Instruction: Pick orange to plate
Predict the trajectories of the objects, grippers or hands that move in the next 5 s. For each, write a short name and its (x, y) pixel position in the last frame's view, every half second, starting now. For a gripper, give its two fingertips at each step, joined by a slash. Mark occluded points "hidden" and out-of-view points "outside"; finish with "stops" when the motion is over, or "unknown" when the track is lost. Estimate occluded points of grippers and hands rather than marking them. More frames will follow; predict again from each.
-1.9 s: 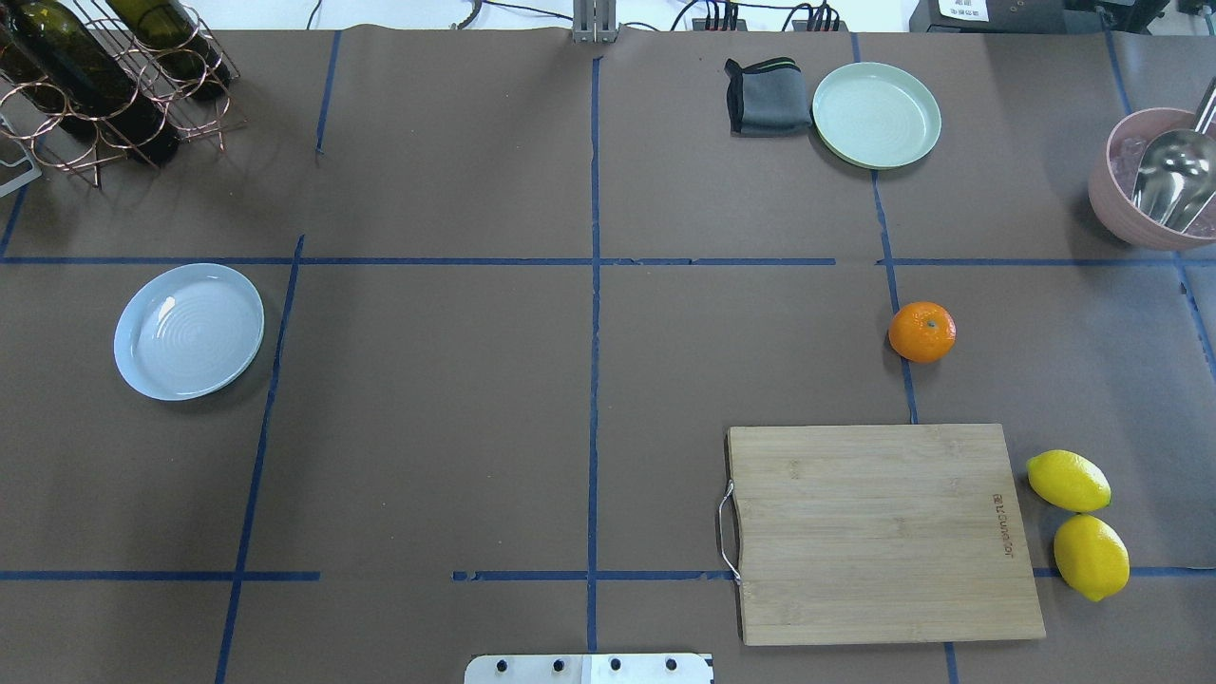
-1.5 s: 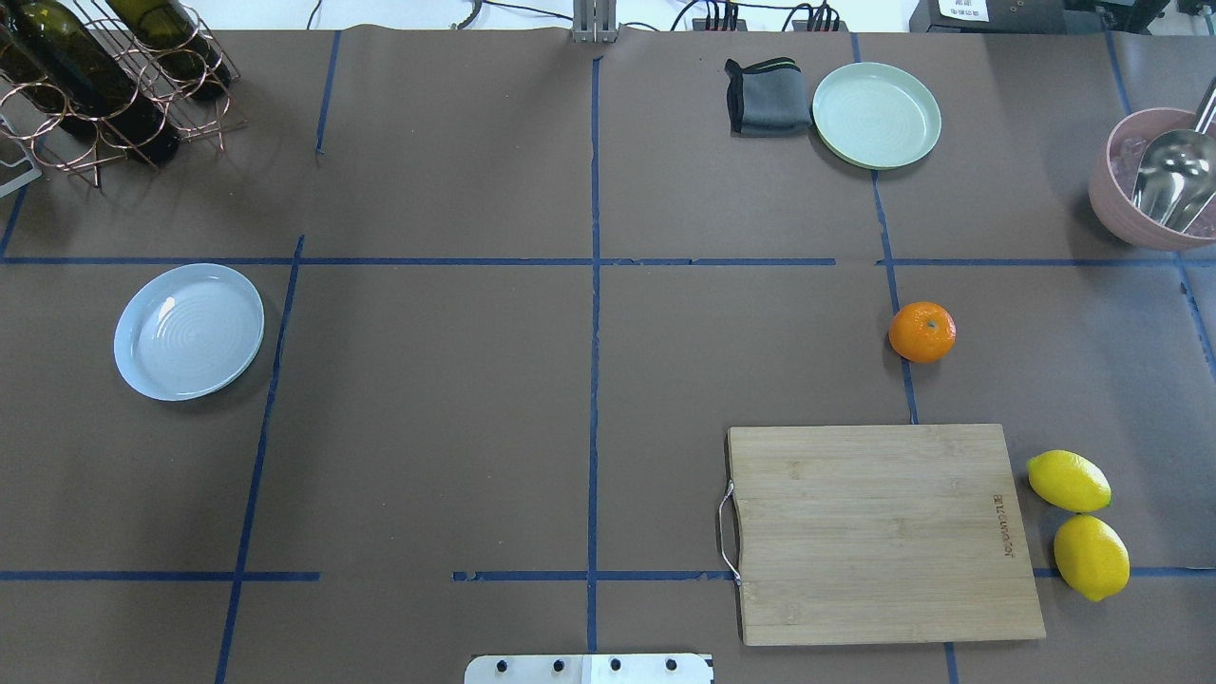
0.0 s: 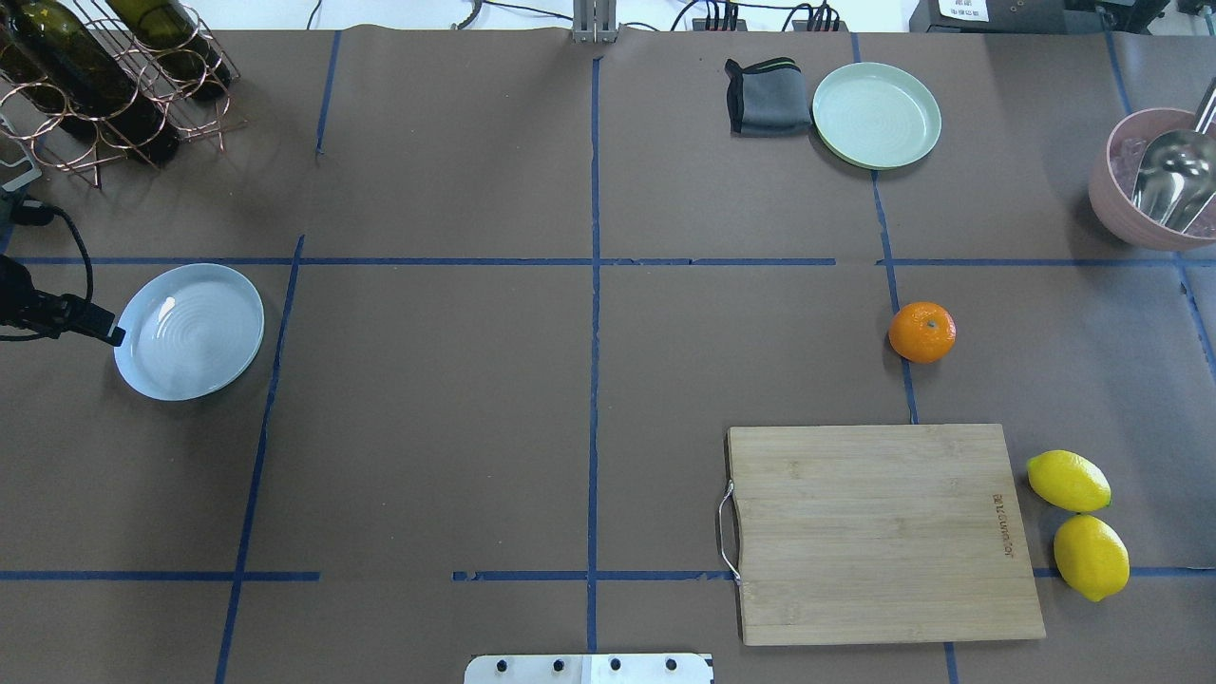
light blue plate: (190, 331) (190, 331) (194, 349) (250, 337) (381, 349) (512, 361) (619, 371) (605, 371) stops
robot's left gripper: (58, 330)/(116, 338) (97, 336)/(149, 342) (129, 341)/(138, 342) (181, 324)/(182, 324) (400, 349)/(401, 348) (550, 397)/(551, 396) (545, 385)/(547, 384) (525, 388)/(537, 384) (505, 390)/(553, 374) (494, 392)/(559, 370) (483, 387)/(548, 364)
robot's right gripper: outside outside outside outside outside outside outside outside outside (1036, 323)/(1098, 322) (929, 338)/(995, 336)

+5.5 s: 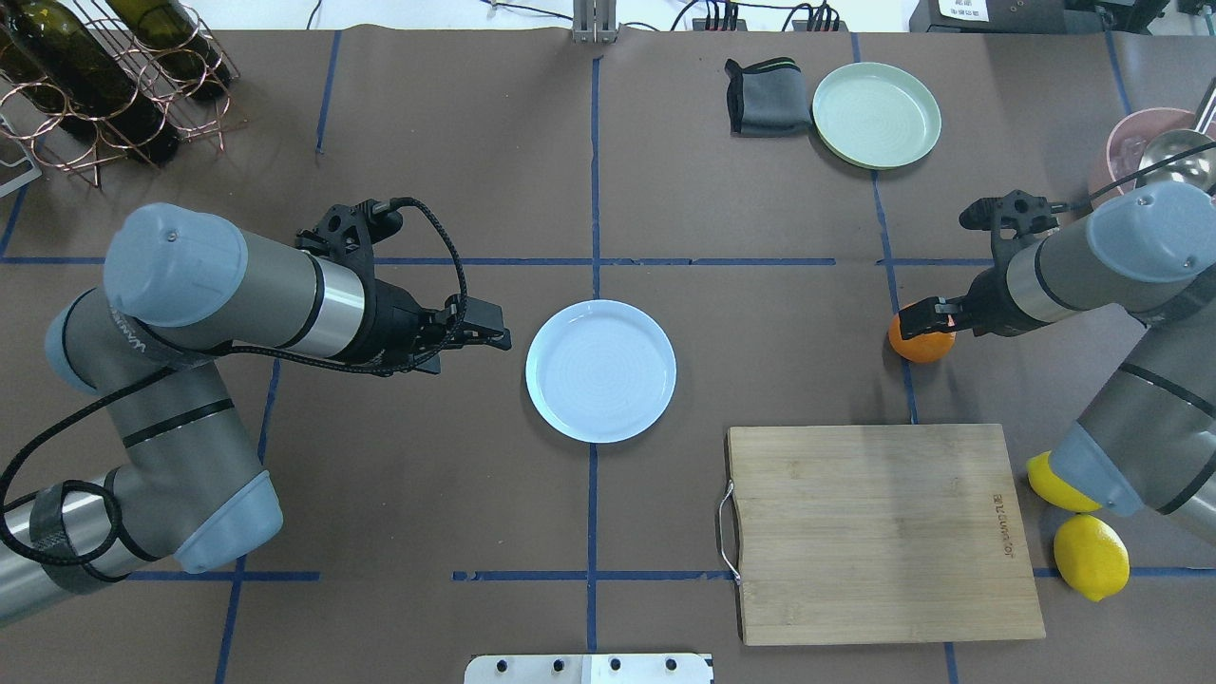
orange: (921, 332) (921, 332) (918, 332) (826, 333) (655, 342) (604, 356) (602, 366) stops
robot's left gripper: (441, 363)/(506, 341) (440, 363)/(504, 342) (441, 365)/(506, 344) (439, 362)/(505, 341) (383, 354)/(447, 343) (331, 343)/(395, 338) (332, 341)/(395, 337) (334, 342)/(398, 338) (298, 337)/(361, 344) (108, 289)/(166, 318) outside
robot's right gripper: (904, 332)/(970, 329) (890, 331)/(955, 326) (880, 335)/(939, 331) (801, 317)/(855, 320) (613, 338)/(670, 351) (575, 351)/(630, 364) (575, 361)/(630, 372) (571, 349)/(640, 363) (688, 295)/(763, 314) (1007, 263)/(1082, 267) outside

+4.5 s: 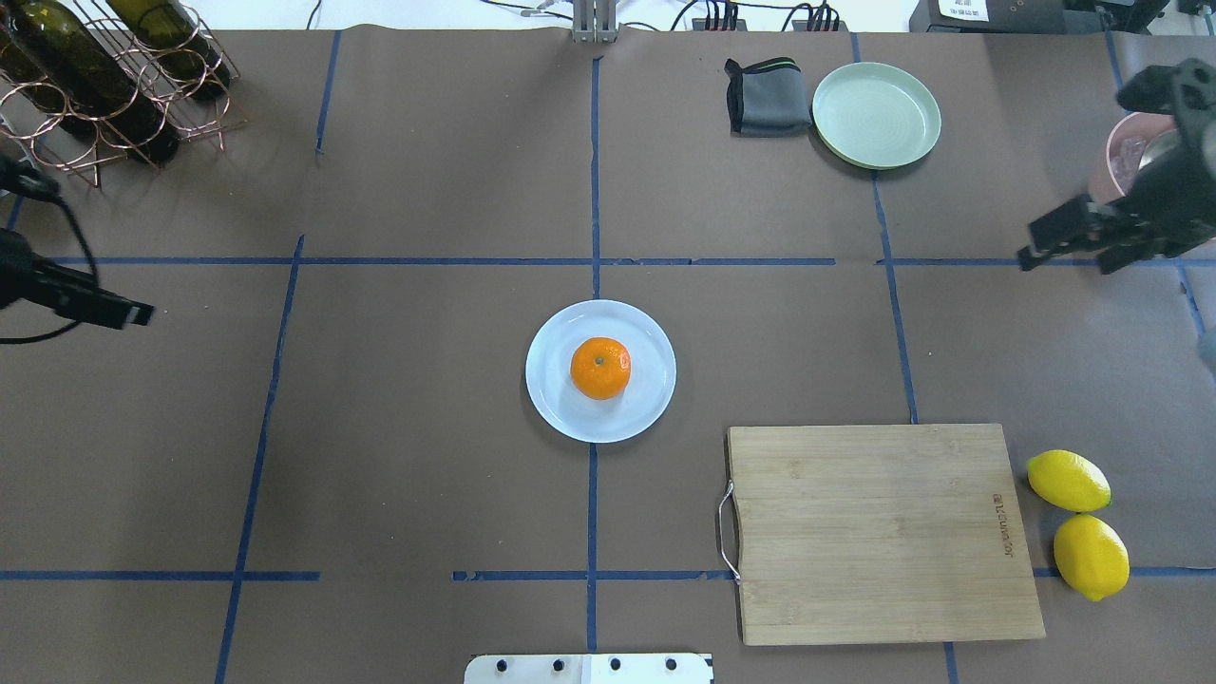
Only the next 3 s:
robot's left gripper: (96, 285)/(154, 315) outside outside outside outside outside outside
robot's right gripper: (1020, 263)/(1094, 266) outside outside outside outside outside outside

